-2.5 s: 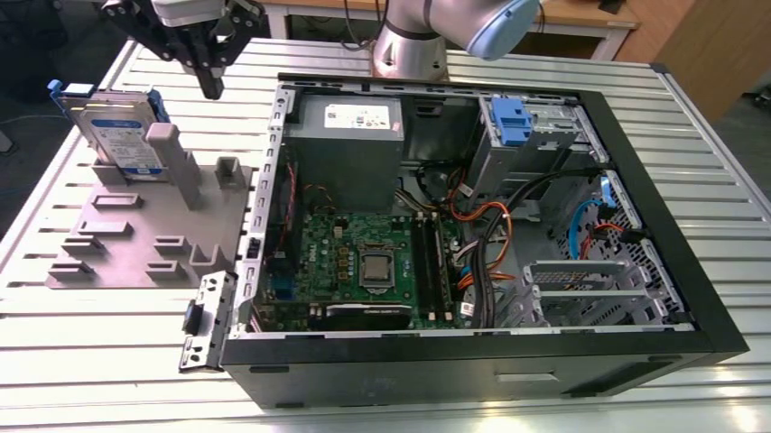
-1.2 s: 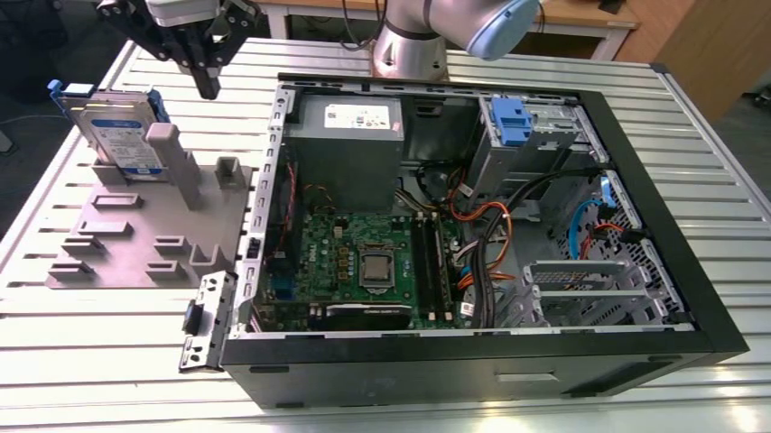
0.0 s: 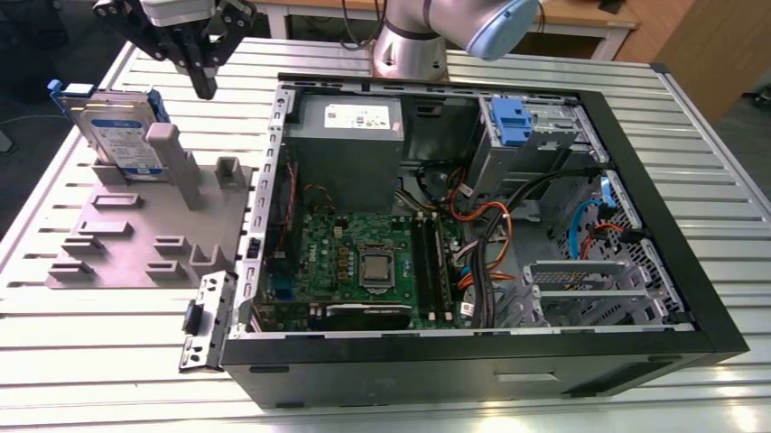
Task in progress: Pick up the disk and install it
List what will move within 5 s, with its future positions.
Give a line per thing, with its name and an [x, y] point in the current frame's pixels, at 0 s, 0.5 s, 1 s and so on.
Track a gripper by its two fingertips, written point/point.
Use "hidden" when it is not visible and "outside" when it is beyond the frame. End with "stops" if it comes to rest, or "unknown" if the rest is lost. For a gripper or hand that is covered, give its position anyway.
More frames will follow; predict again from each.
gripper: [209, 93]/[209, 93] [208, 93]/[207, 93] [207, 93]/[206, 93] [206, 93]/[205, 93] [203, 93]/[203, 93] [196, 93]/[195, 93] [194, 93]/[193, 93] stops

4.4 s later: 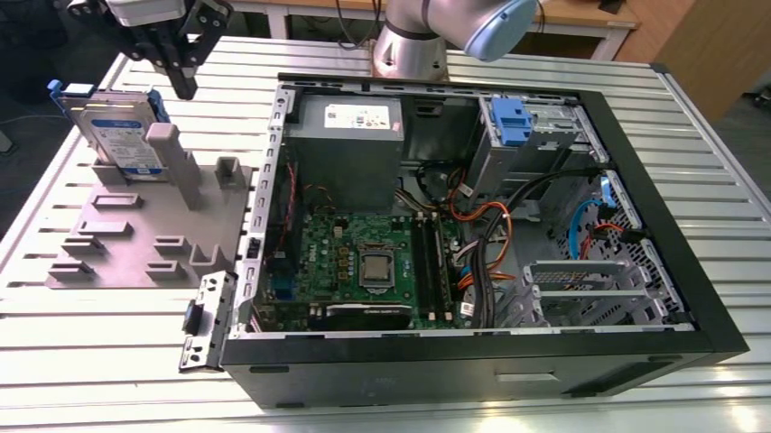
gripper: [189, 93]/[188, 93] [189, 93]/[188, 93] [187, 93]/[187, 93] [184, 93]/[183, 93] [179, 93]/[179, 93] [175, 93]/[174, 93] [170, 93]/[169, 93] [169, 94]/[169, 94] [169, 94]/[168, 94] [167, 94]/[166, 94] [159, 94]/[158, 94]

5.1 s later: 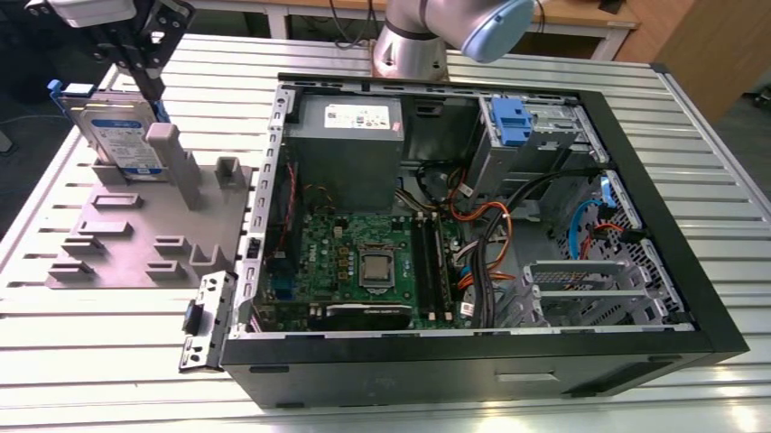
gripper: [157, 94]/[156, 94] [146, 93]/[145, 93] [140, 92]/[140, 92] [140, 92]/[139, 92] [140, 92]/[139, 92] [138, 91]/[137, 91] [130, 89]/[129, 89] [122, 87]/[122, 86] [119, 86]/[118, 86] stops

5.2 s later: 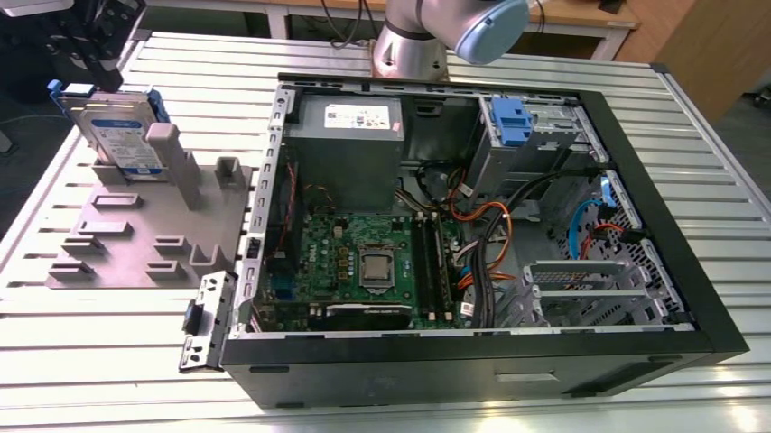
gripper: [115, 86]/[114, 86] [111, 86]/[110, 86] [105, 85]/[104, 85] [99, 85]/[99, 85] [96, 85]/[96, 85] [94, 85]/[93, 85] [89, 85]/[89, 85] [79, 84]/[79, 84] [72, 84]/[71, 84] stops

